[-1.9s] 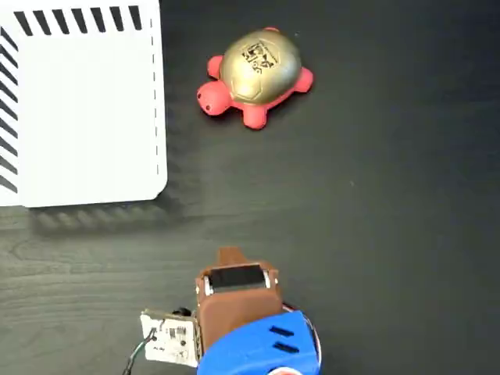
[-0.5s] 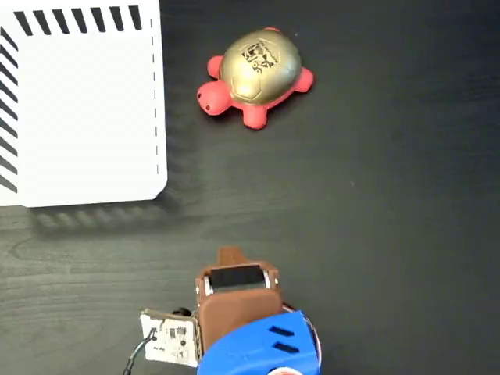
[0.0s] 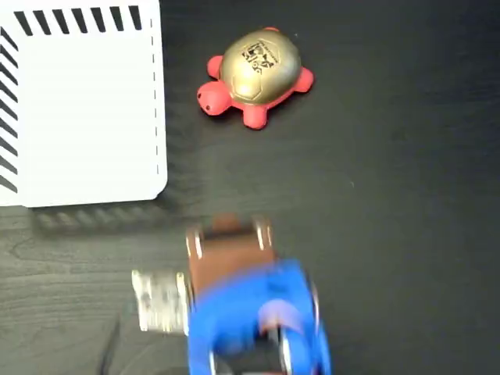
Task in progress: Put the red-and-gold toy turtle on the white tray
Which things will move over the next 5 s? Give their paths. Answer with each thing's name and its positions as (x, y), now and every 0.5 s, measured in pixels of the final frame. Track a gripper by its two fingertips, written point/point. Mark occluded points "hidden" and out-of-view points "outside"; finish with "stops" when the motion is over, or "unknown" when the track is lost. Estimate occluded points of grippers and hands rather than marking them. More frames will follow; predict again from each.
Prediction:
red-and-gold toy turtle: (256, 76) (256, 76) (256, 76) (256, 76) (256, 76) (256, 76) (256, 76) (256, 76) (259, 71) (261, 65) (217, 54)
brown robot gripper: (226, 215)/(227, 222) (243, 123)/(246, 135) (239, 79)/(257, 105) (235, 38)/(269, 80) (228, 32)/(270, 82) (227, 32)/(271, 87) (236, 33)/(277, 87) (241, 37)/(280, 88) (244, 35)/(281, 86) (246, 33)/(281, 83) (205, 23)/(236, 72)

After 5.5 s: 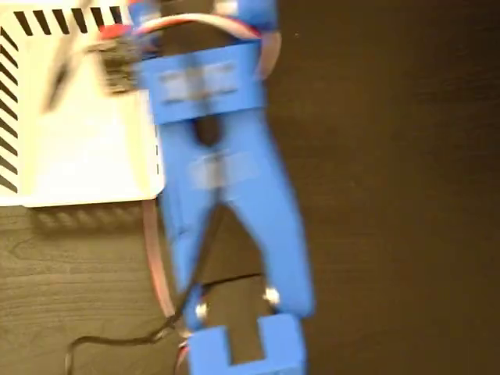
red-and-gold toy turtle: (159, 41) (78, 50) (57, 62) (65, 72) (72, 78) (78, 85) stops
brown robot gripper: (148, 9)/(177, 59) (70, 17)/(92, 69) (50, 29)/(70, 81) (54, 36)/(76, 91) (55, 39)/(81, 99) (56, 42)/(86, 107) (74, 35)/(100, 93) (100, 22)/(118, 68) (192, 105)/(197, 120) (225, 212)/(227, 220) (222, 239)/(224, 245)

